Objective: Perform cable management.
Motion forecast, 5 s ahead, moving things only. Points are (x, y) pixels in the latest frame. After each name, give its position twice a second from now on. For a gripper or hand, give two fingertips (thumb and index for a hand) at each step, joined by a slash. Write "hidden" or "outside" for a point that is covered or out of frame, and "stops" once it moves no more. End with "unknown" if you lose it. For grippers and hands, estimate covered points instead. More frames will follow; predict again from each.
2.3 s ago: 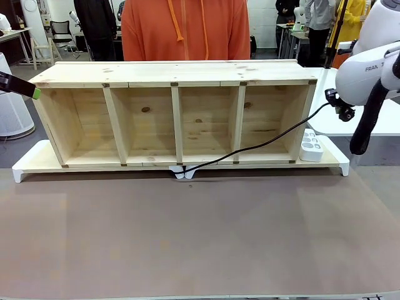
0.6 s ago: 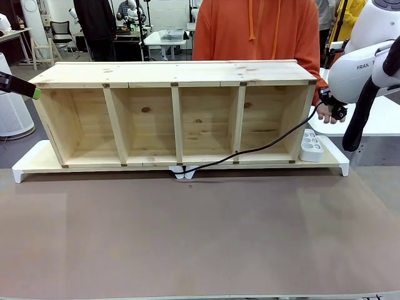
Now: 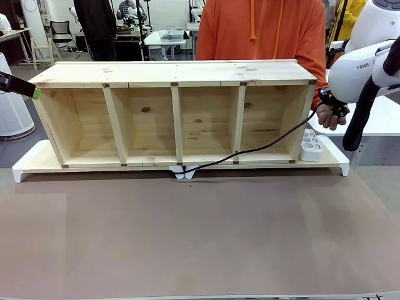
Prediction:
black power cable with plug: (262, 148) (266, 153) (272, 164) (274, 169) (271, 169) (276, 167) (276, 188) (274, 212) (295, 199) (311, 204) (309, 204)
human hand: (344, 113)/(342, 124) (347, 113)/(343, 127) (349, 114)/(345, 130) (347, 112)/(351, 122) (331, 113)/(338, 118) (345, 129)/(354, 132) (358, 129)/(364, 133) (351, 116)/(348, 122) (369, 101)/(376, 105) (326, 126)/(334, 126) (307, 136)/(311, 147)
robot's right gripper: (337, 108)/(332, 109) (343, 109)/(329, 110) (355, 106)/(325, 109) stops

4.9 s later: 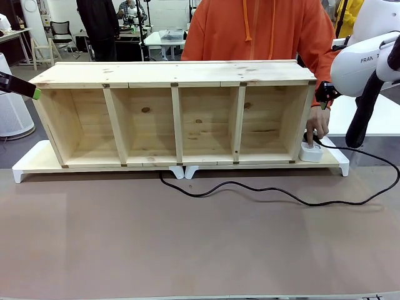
black power cable with plug: (309, 204) (308, 204) (301, 203) stops

